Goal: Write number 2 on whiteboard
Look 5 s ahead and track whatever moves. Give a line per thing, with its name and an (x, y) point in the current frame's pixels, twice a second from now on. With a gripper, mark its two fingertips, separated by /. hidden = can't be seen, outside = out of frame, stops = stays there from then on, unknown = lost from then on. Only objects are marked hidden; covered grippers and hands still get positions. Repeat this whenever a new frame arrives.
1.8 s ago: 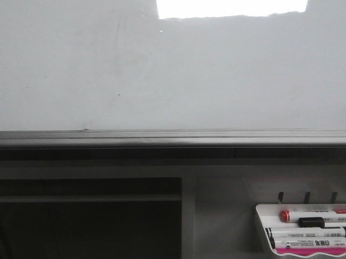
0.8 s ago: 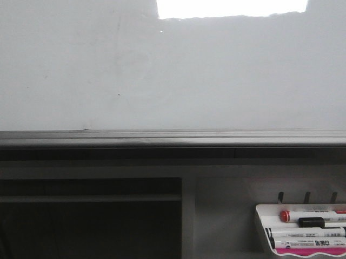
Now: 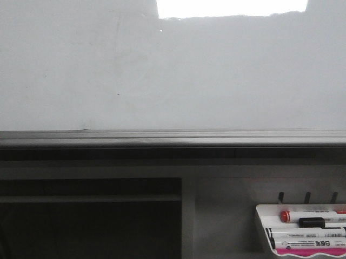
tape-wrapped black whiteboard marker: hidden hidden hidden hidden hidden hidden hidden hidden (35, 25) (87, 33) (115, 38)
left gripper: outside outside outside outside outside outside outside outside outside (52, 99)/(56, 82) (75, 105)/(81, 87)
right gripper: outside outside outside outside outside outside outside outside outside (281, 28)/(276, 16) (203, 29)/(195, 14)

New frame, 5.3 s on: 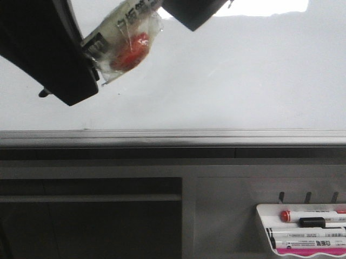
tape-wrapped black whiteboard marker: (122, 32) (123, 32) (123, 32) (121, 28) (112, 4) (307, 17) (253, 22) (197, 28) (161, 24) (172, 27) (185, 48)
left gripper: (84, 98)/(90, 81) (85, 97)/(90, 80) (85, 97)/(91, 79) (75, 82)/(80, 67) (22, 14)/(28, 4) outside outside outside outside outside outside
right gripper: (180, 21)/(173, 6) (170, 23)/(165, 8) (161, 25)/(158, 10) (154, 27)/(151, 12) outside outside outside (202, 23)/(183, 19) (187, 17)/(168, 14) (197, 19)/(179, 16) (209, 39)/(191, 35)

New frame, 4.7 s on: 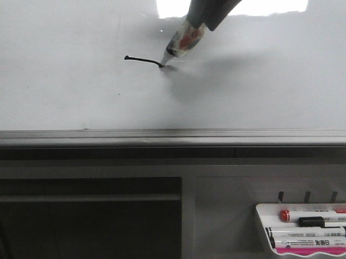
tape-wrapped black whiteboard marker: (186, 38) (185, 55) (184, 73) (184, 53) (184, 33) (183, 19) (181, 15) (178, 15) (137, 12) (23, 8) hidden
left gripper: outside outside outside outside outside (137, 59)/(134, 43) (163, 70)/(159, 59) (158, 64)/(155, 54) (128, 49)/(125, 39) (49, 12)/(50, 2) outside
right gripper: (210, 28)/(192, 24) (208, 46)/(190, 42) (207, 64)/(189, 60) (214, 42)/(198, 38) (221, 20)/(208, 15) (223, 5)/(213, 1) (220, 2)/(211, 0) (221, 3)/(211, 0) outside outside outside

